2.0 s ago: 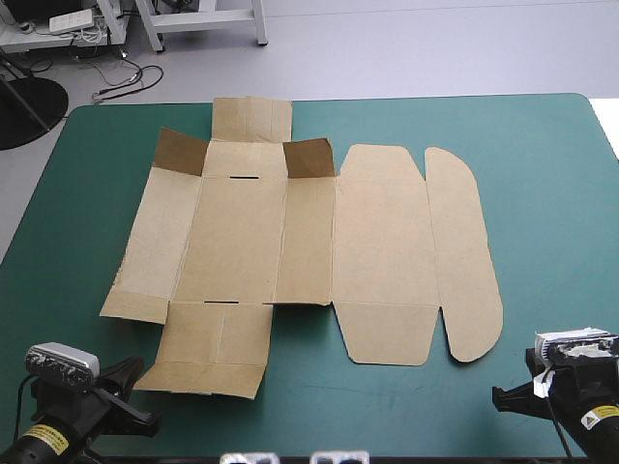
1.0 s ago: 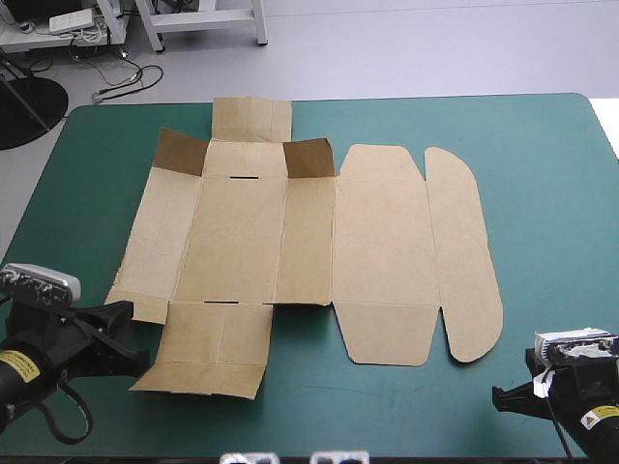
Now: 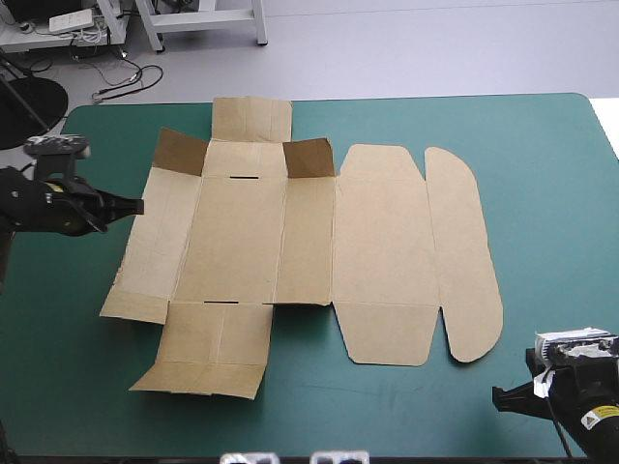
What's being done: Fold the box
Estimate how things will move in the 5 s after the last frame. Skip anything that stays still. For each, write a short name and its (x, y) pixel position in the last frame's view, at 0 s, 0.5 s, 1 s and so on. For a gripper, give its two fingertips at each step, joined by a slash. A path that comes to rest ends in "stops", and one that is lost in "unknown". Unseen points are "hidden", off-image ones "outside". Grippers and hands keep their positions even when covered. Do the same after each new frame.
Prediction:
brown cardboard box: (302, 249) (302, 249) (302, 249) (302, 249) (302, 249) (304, 249) (307, 249) (299, 251) (303, 250) (336, 278) (360, 299)
left gripper: (141, 205)/(143, 208) (117, 213)/(119, 230) (93, 221)/(95, 252) (117, 239)/(93, 255) (151, 248)/(132, 263) (169, 250)/(146, 264) (174, 252)/(158, 261) (164, 250)/(159, 253) (184, 213)/(179, 216) (232, 214)/(227, 214) (284, 220)/(282, 218)

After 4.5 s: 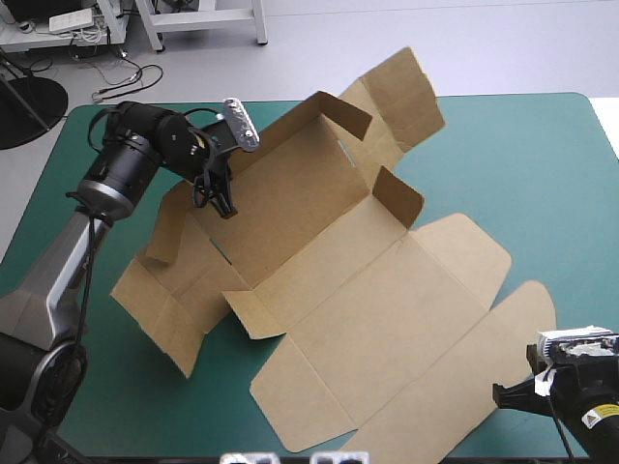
brown cardboard box: (337, 278) (361, 299) (384, 319) (379, 317) (375, 315) (370, 313) (370, 313) (370, 313) (368, 314) (359, 316) (354, 317)
left gripper: (232, 214)/(227, 214) (285, 220)/(283, 218) (336, 227)/(336, 221) (331, 228)/(331, 222) (326, 228)/(326, 222) stops
right gripper: (494, 392)/(528, 352) (494, 391)/(528, 352) (494, 388)/(528, 350) (496, 311)/(526, 285) (497, 235)/(524, 219) (498, 159)/(522, 155) (481, 143)/(501, 151) (468, 135)/(484, 153) (468, 158)/(484, 175) (463, 195)/(477, 207) (447, 234)/(460, 238)

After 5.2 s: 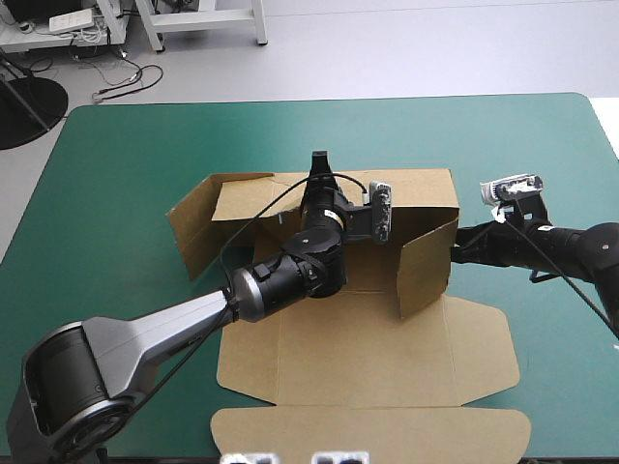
left gripper: (322, 230)/(322, 224) (322, 230)/(322, 224) (323, 230)/(323, 224) (323, 230)/(323, 223) (325, 249)/(324, 209) (327, 265)/(320, 193) (311, 254)/(273, 169) (244, 178)/(164, 117) (201, 178)/(149, 140) (159, 178)/(135, 164) (125, 178)/(125, 183)
right gripper: (437, 250)/(452, 251) (439, 244)/(450, 253) (441, 237)/(448, 254) (443, 231)/(446, 255) (445, 231)/(447, 254) (448, 230)/(449, 253) (450, 230)/(449, 251) (450, 230)/(449, 247) (427, 212)/(433, 227) (405, 195)/(418, 208) (385, 182)/(405, 194)

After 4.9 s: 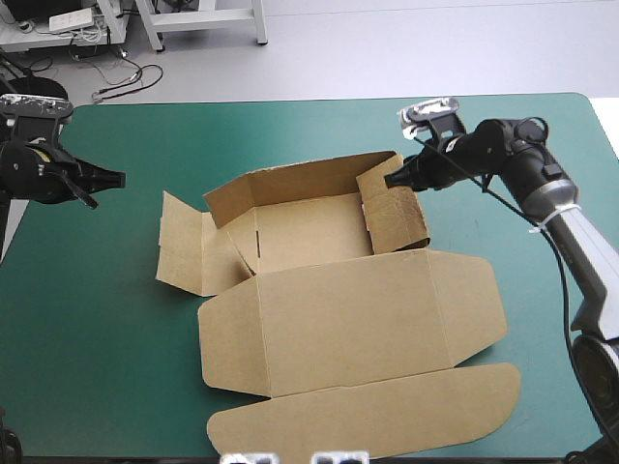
brown cardboard box: (343, 314) (344, 314) (344, 313) (352, 309) (351, 262) (337, 222) (329, 210) (341, 203) (355, 200) (357, 198) (351, 205)
left gripper: (124, 178)/(124, 183) (131, 181)/(131, 186) (137, 183)/(137, 189) (127, 177)/(127, 184) (82, 157)/(78, 177) (110, 145)/(110, 153) (118, 134)/(118, 141) (174, 121)/(174, 127) (210, 116)/(210, 122) (218, 115)/(218, 121) (221, 114)/(221, 120)
right gripper: (386, 181)/(405, 192) (382, 187)/(403, 199) (379, 194)/(401, 206) (378, 189)/(398, 201) (426, 142)/(438, 149) (467, 117)/(478, 123) (465, 109)/(476, 116) (465, 103)/(476, 110) (467, 101)/(477, 108) (464, 100)/(475, 107) (450, 103)/(461, 109)

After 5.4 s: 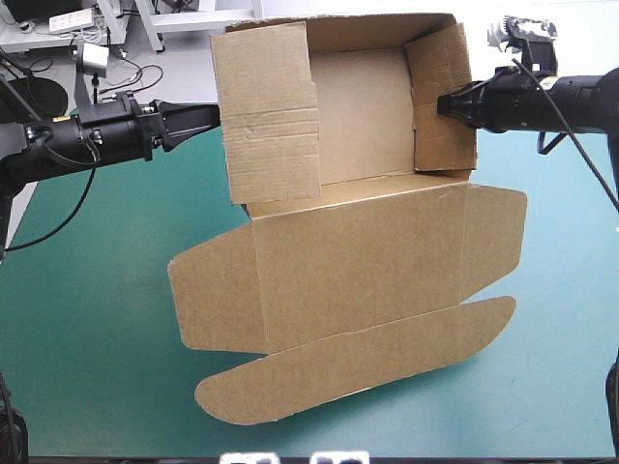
brown cardboard box: (345, 211) (342, 199) (337, 202) (331, 228) (325, 255) (319, 282) (328, 320) (333, 327) (335, 325) (339, 323) (339, 319)
left gripper: (224, 113)/(224, 119) (224, 119)/(224, 125) (227, 120)/(229, 125) (225, 142)/(224, 147) (223, 163)/(218, 168) (222, 184)/(213, 190) (275, 220)/(251, 227) (294, 227)/(264, 235) (295, 225)/(265, 234) (302, 225)/(281, 233) (303, 209)/(286, 217)
right gripper: (438, 104)/(449, 111) (434, 98)/(445, 104) (426, 100)/(437, 107) (409, 119)/(422, 127) (393, 138)/(408, 147) (376, 158)/(394, 167) (384, 214)/(409, 228) (383, 224)/(410, 238) (380, 218)/(407, 231) (380, 216)/(405, 228) (383, 203)/(406, 214)

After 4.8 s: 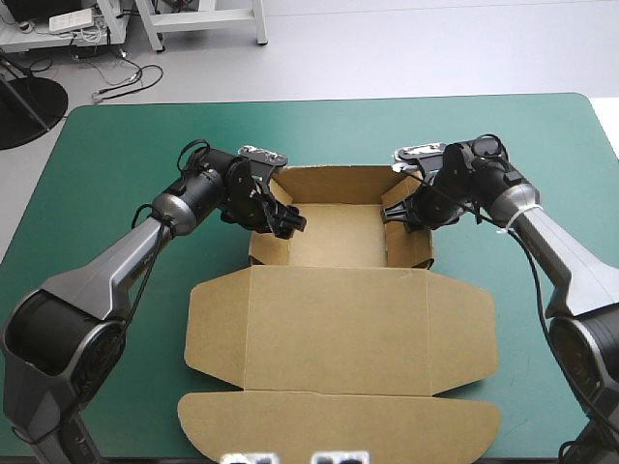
brown cardboard box: (339, 319) (339, 319) (339, 319) (341, 320) (342, 321) (395, 311) (474, 299) (499, 296) (514, 294) (525, 293) (525, 293)
left gripper: (305, 223)/(288, 231) (299, 188)/(283, 196) (277, 145)/(271, 150) (207, 217)/(213, 242) (136, 290)/(154, 335) (107, 349)/(130, 394) (107, 366)/(131, 408) (103, 365)/(129, 407) (99, 363)/(126, 404) (95, 362)/(124, 404) (96, 361)/(124, 411)
right gripper: (383, 215)/(406, 226) (382, 186)/(406, 197) (391, 162)/(415, 178) (388, 181)/(415, 199) (385, 201)/(415, 219) (440, 190)/(471, 213) (534, 189)/(569, 219) (563, 193)/(596, 225) (579, 198)/(608, 231) (592, 195)/(617, 228) (597, 173)/(617, 203)

